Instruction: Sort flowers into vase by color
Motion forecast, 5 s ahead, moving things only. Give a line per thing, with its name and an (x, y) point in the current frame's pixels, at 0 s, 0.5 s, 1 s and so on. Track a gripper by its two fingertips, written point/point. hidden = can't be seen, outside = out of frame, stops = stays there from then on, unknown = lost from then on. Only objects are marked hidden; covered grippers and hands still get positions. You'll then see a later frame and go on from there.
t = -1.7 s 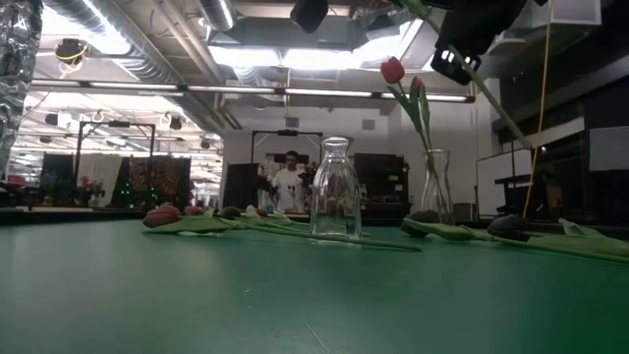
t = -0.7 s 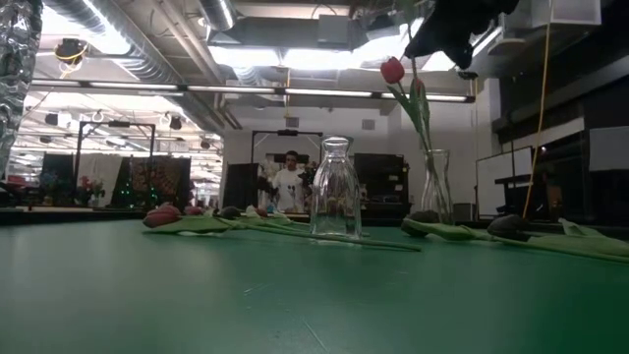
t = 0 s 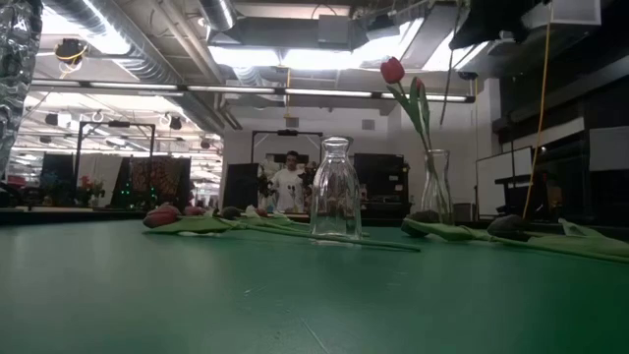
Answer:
red tulip: (453, 37) (447, 62) (442, 86) (437, 112) (439, 130) (446, 139) stops
robot's left gripper: outside outside outside outside outside (244, 56)/(247, 52) (206, 147)/(217, 147) (199, 184)/(213, 183) (203, 187)/(216, 184) (195, 194)/(208, 192) (198, 211)/(210, 209)
robot's right gripper: (451, 42)/(451, 42) (441, 70)/(441, 70) (436, 95)/(436, 95) (432, 99)/(438, 105) (440, 92)/(452, 102) (473, 84)/(485, 92) (476, 84)/(488, 92) (476, 84)/(488, 92) (477, 86)/(489, 93) (472, 88)/(485, 95) (472, 88)/(485, 96)

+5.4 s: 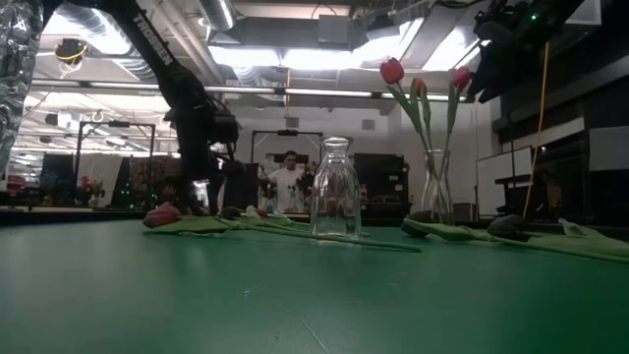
pink tulip with curved stem: (244, 217) (244, 217) (238, 215) (215, 165) (222, 200) (224, 214) (224, 214) (224, 214) (223, 212) (220, 203) (217, 193)
robot's left gripper: (201, 218)/(213, 216) (204, 217)/(207, 216) (209, 215)/(209, 215) (223, 132)/(223, 132) (227, 19)/(227, 19) (218, 84)/(219, 83) (196, 166)/(209, 168) (196, 197)/(210, 196) (196, 219)/(211, 219) (197, 220)/(206, 219) (201, 219)/(201, 219)
robot's right gripper: (472, 88)/(484, 96) (471, 88)/(484, 95) (472, 88)/(484, 95) (471, 87)/(484, 95) (470, 86)/(482, 94) (458, 87)/(469, 99) (468, 97)/(479, 109) stops

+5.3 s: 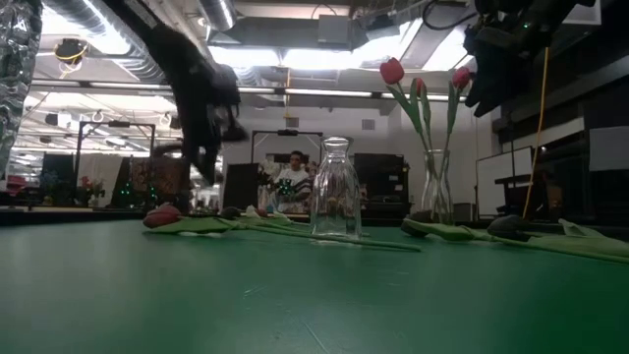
pink tulip with curved stem: (214, 187) hidden hidden hidden (327, 51) (327, 81) (326, 111) (319, 115) (312, 118) stops
robot's left gripper: (211, 184)/(212, 184) (247, 19)/(248, 19) outside outside outside (319, 33)/(323, 28) (308, 74)/(317, 66) (255, 101)/(263, 95) (232, 134)/(241, 130) (222, 77)/(229, 67) (213, 78)/(220, 68)
robot's right gripper: (470, 99)/(480, 109) (466, 99)/(477, 108) (465, 99)/(476, 107) (467, 100)/(478, 108) (467, 100)/(478, 108) (468, 100)/(480, 109) (468, 100)/(479, 109) (468, 99)/(479, 109) (459, 75)/(464, 94) (363, 129)/(377, 137) (327, 179)/(343, 185)

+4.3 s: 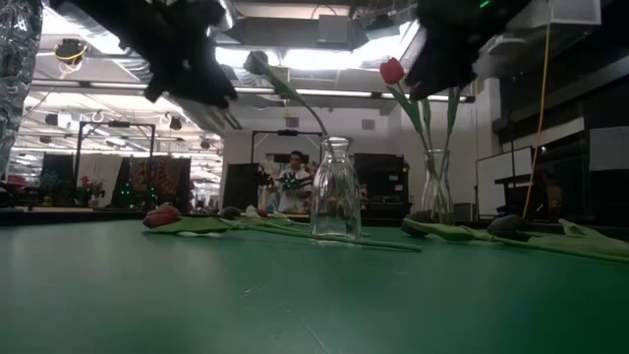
pink tulip: (251, 221) (251, 221) (251, 221) (267, 221) (284, 220) (304, 198) (329, 96) hidden hidden hidden hidden
dark purple tulip: (277, 220) (277, 220) (277, 220) (266, 221) (256, 222) (246, 222) stops
robot's left gripper: (229, 106)/(236, 99) (216, 73)/(223, 63) (213, 78)/(220, 69) (211, 80)/(218, 71) (211, 80)/(218, 71) (212, 79)/(219, 68) (208, 25)/(212, 9) outside outside outside outside
robot's right gripper: (404, 79)/(413, 94) (346, 164)/(361, 171) (317, 197)/(332, 201) (310, 219)/(325, 222) (321, 228)/(325, 228) (324, 203)/(324, 203) (330, 87)/(330, 87) outside outside outside outside

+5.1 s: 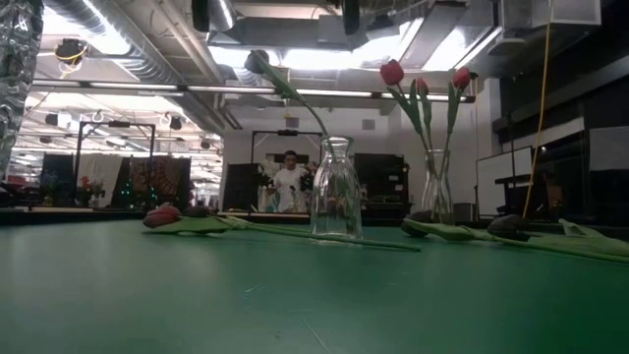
pink tulip: hidden hidden (306, 12) (310, 37) (315, 68) (318, 88) (317, 90) (317, 90) (317, 90) (318, 91) (321, 95)
pink tulip: (259, 230) (259, 230) (259, 230) (259, 230) (259, 230) (259, 230) (259, 230) (259, 230) (259, 230) (257, 230) (243, 228)
robot's left gripper: outside outside outside (315, 25)/(315, 25) (320, 63)/(320, 63) (321, 74)/(327, 64) (249, 74)/(257, 59) (183, 98)/(191, 89) (184, 132)/(184, 130) (204, 175)/(198, 175) (196, 222)/(187, 225)

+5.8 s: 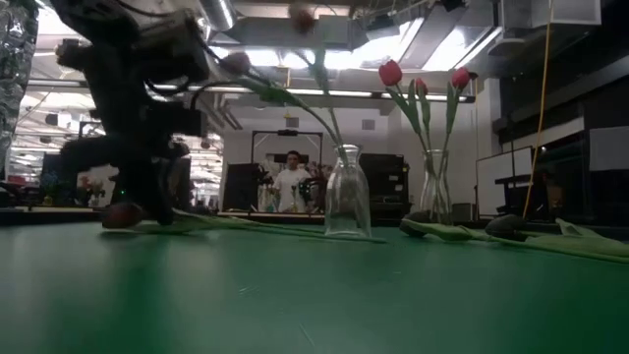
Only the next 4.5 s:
pink tulip: (222, 225) (197, 218) (185, 159) (232, 40) (235, 41) (235, 43) (239, 41) (240, 41) (242, 22) hidden
robot's left gripper: (167, 224)/(167, 224) (141, 215)/(140, 215) (126, 155)/(126, 155) (171, 47)/(171, 47) (174, 46)/(174, 46) (173, 48)/(173, 48) (178, 47)/(178, 47) (180, 46)/(180, 46) (192, 25)/(188, 19) outside
robot's right gripper: outside outside outside outside outside/(300, 2) (275, 11)/(277, 31) (273, 14)/(276, 31) (270, 36)/(271, 39) (276, 27)/(276, 27) outside

